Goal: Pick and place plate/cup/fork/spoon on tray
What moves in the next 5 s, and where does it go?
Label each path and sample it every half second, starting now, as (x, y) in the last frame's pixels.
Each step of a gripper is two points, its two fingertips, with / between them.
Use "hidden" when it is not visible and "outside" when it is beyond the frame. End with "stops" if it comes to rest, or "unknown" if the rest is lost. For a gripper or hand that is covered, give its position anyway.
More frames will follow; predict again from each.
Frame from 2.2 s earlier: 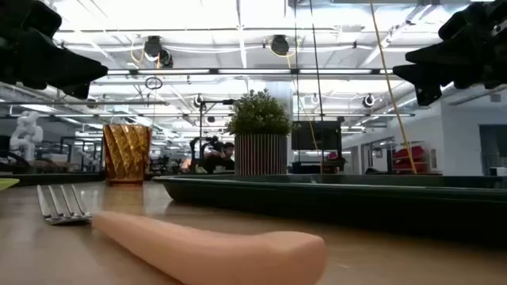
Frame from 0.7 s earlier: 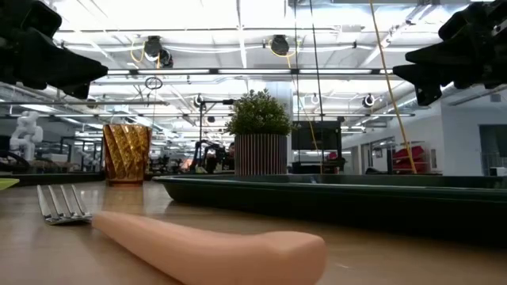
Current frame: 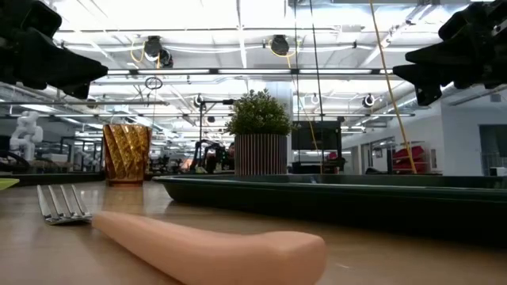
robot's left gripper: (106, 68)/(99, 65) (106, 68)/(99, 65) (107, 16)/(100, 8) outside outside outside outside outside outside outside outside
robot's right gripper: (405, 70)/(395, 82) (404, 70)/(394, 78) (403, 38)/(393, 56) (406, 15)/(394, 35) (405, 14)/(394, 31) outside (294, 71)/(292, 74) (382, 133)/(381, 132) (424, 152)/(424, 151) (435, 162)/(435, 161) (439, 165)/(441, 162)

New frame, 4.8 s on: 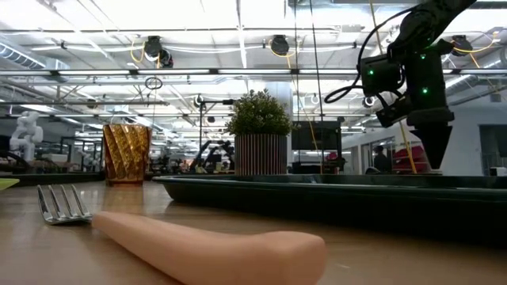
dark green tray: (356, 203) (356, 203) (356, 203) (356, 203) (352, 203) (346, 202) (339, 200) (329, 196) (318, 192) (311, 191) (309, 192)
robot's right gripper: (439, 165)/(439, 163) (438, 165)/(441, 162) (437, 172)/(440, 169) (430, 182)/(434, 178) (435, 187)/(442, 183) (438, 186)/(443, 184) (443, 187)/(450, 186) (471, 183)/(482, 183) (445, 181)/(458, 181) (466, 180)/(481, 181) (479, 181)/(484, 180)

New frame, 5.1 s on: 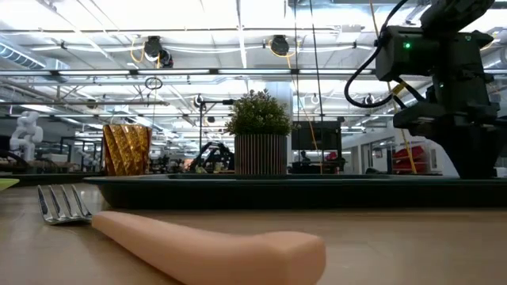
dark green tray: (309, 192) (303, 193) (296, 194) (290, 195) (286, 195) (278, 195) stops
fork with peach handle: (194, 241) (194, 241) (187, 243) (180, 244) (177, 245) (172, 245) stops
robot's right gripper: (478, 180)/(483, 180) (470, 181)/(476, 181) (481, 180)/(487, 181) (466, 179)/(475, 180) (465, 176)/(486, 180) (468, 170)/(489, 174) (480, 169)/(501, 173) (388, 114)/(398, 121) (320, 16)/(324, 18) (337, 99)/(340, 98) (355, 135)/(355, 133)

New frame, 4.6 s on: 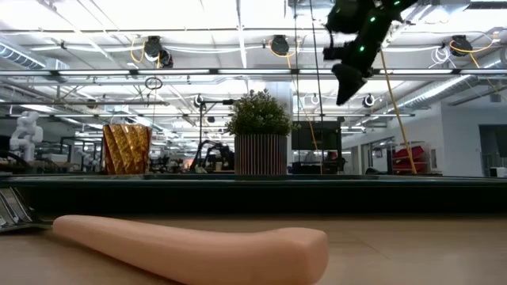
spoon with orange handle: hidden hidden hidden hidden hidden hidden hidden (396, 174) (403, 144) (410, 129) (412, 146)
robot's left gripper: outside outside outside outside outside outside outside outside outside (134, 3)/(135, 2) (129, 19)/(130, 19)
robot's right gripper: (339, 108)/(342, 107) (362, 138)/(362, 136) (389, 165)/(389, 164) (381, 170)/(380, 169) (386, 184)/(385, 183) (382, 178)/(382, 176) (388, 191)/(388, 190) (390, 180)/(390, 179) (400, 138)/(401, 139) (402, 131)/(404, 131) (397, 147)/(400, 147)

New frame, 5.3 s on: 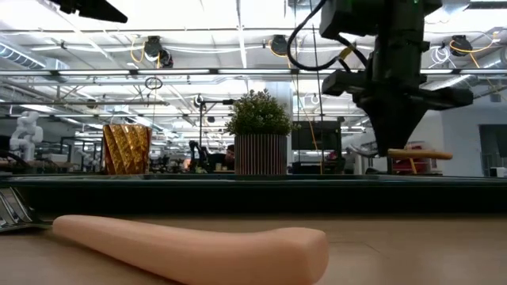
fork with peach handle: (171, 245) (171, 245) (171, 245) (171, 245) (171, 245) (171, 245) (171, 245) (171, 245) (171, 244) (168, 237) (165, 230)
spoon with orange handle: (401, 154) (382, 177) (379, 177) (375, 183) stops
robot's left gripper: (128, 21)/(129, 21) (128, 23)/(129, 23) (127, 27)/(127, 26) (127, 27)/(127, 26) (127, 27)/(127, 26) (126, 25)/(125, 24) (129, 15)/(129, 12) outside outside outside outside
robot's right gripper: (385, 154)/(389, 154) (381, 180)/(385, 180) (375, 179)/(384, 180) (375, 179)/(384, 180) (376, 178)/(385, 178) (266, 69)/(272, 77) outside/(213, 9) outside outside (169, 2)/(190, 40) (128, 173)/(156, 189)

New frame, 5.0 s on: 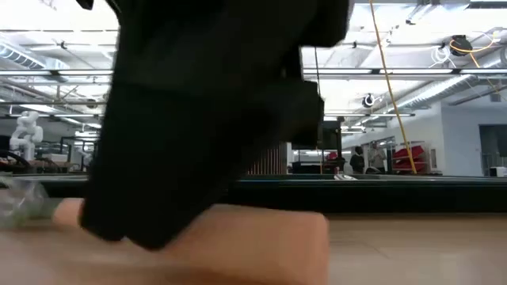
dark green tray: (276, 195) (276, 195) (276, 195) (276, 195) (276, 195) (276, 195) (276, 195) (276, 195) (280, 195) (291, 195) (296, 196)
fork with peach handle: (165, 230) (163, 219) (162, 213) (162, 213) (162, 213) (164, 212) (176, 131) (238, 35) (320, 92) (359, 145) (362, 144)
spoon with orange handle: (375, 183) (375, 183) (375, 183) (375, 183) (375, 183) (375, 183) (375, 183) (375, 183) (378, 183) (386, 183) (391, 183)
robot's right gripper: (128, 173)/(156, 189) (92, 125)/(149, 165) (107, 140)/(151, 167) (124, 145)/(155, 162) (142, 198)/(170, 202) (162, 217)/(165, 217) (120, 80)/(125, 85) (250, 54)/(253, 57) (328, 108)/(330, 112) (355, 149)/(357, 152) (349, 142)/(353, 147)

